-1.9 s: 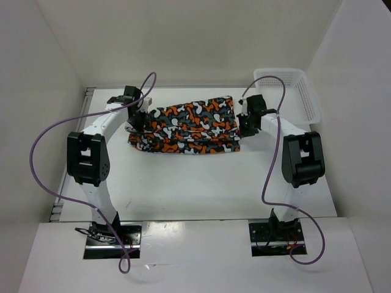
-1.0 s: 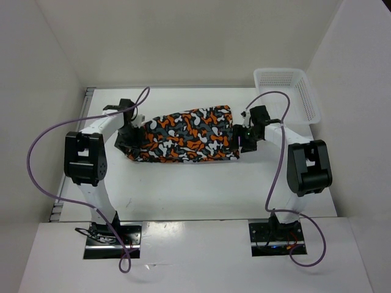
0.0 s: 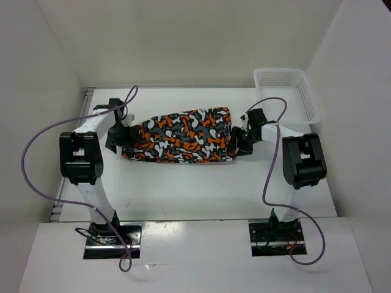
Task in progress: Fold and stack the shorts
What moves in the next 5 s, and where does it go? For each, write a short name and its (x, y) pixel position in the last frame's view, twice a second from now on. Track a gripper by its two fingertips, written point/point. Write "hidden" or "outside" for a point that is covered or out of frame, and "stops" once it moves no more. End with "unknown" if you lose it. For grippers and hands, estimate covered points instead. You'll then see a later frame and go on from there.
orange camouflage shorts: (183, 138) (183, 138) (183, 138) (182, 137) (181, 130) (186, 128) (188, 127) (187, 127) (187, 127) (187, 128) (188, 131)
robot's left gripper: (117, 153)/(132, 154) (117, 152)/(133, 153) (117, 151)/(133, 152) (117, 152)/(133, 153) (118, 133)/(137, 134) (130, 132)/(146, 133) (133, 132)/(149, 134) (132, 132)/(149, 134) (133, 132)/(149, 134) (133, 132)/(149, 134) (140, 133)/(155, 135)
robot's right gripper: (227, 152)/(236, 155) (235, 146)/(248, 149) (221, 159)/(233, 161) (230, 160)/(231, 161) (233, 142)/(233, 142) (235, 117)/(235, 117) (236, 136)/(244, 132) (237, 136)/(247, 133) (233, 139)/(242, 137) (235, 139)/(235, 139) (239, 120)/(239, 120)

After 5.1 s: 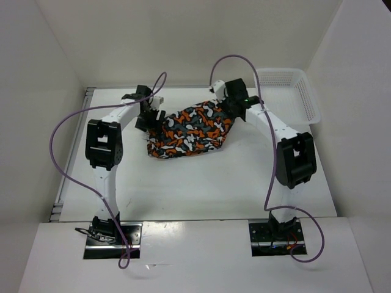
orange camouflage shorts: (189, 131) (184, 131) (177, 132) (171, 134) (170, 135) (170, 138) (169, 142) (169, 142) (170, 142) (169, 142) (166, 145)
robot's left gripper: (148, 132)/(161, 134) (156, 131)/(168, 133) (146, 129)/(160, 130) (136, 118)/(152, 119) (124, 108)/(142, 109) (155, 140)/(170, 146) (149, 156)/(165, 163) (150, 146)/(166, 152) (159, 153)/(167, 156) (161, 158)/(161, 158) (155, 179)/(155, 179)
robot's right gripper: (230, 113)/(230, 113) (173, 135)/(173, 135) (169, 140)/(169, 140) (157, 149)/(157, 145) (144, 141)/(147, 134) (189, 135)/(189, 135) (194, 155)/(194, 155) (196, 158)/(197, 157) (203, 153)/(204, 151) stops

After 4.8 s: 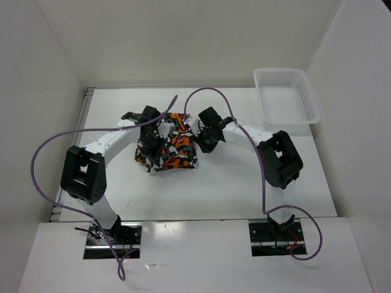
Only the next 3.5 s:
orange camouflage shorts: (167, 143) (164, 148) (164, 148) (166, 149) (175, 151) (178, 151) stops
robot's left gripper: (159, 165)/(159, 165) (149, 177)/(160, 182) (143, 141)/(159, 145) (141, 148)/(154, 151) (160, 153)/(164, 153) (157, 154)/(170, 153) (92, 119)/(112, 117) (82, 134)/(102, 129)
robot's right gripper: (203, 152)/(204, 151) (193, 153)/(199, 147) (194, 156)/(199, 150) (196, 153)/(202, 147) (206, 132)/(211, 126) (212, 123)/(221, 114) (222, 115)/(237, 103) (236, 138)/(251, 127)

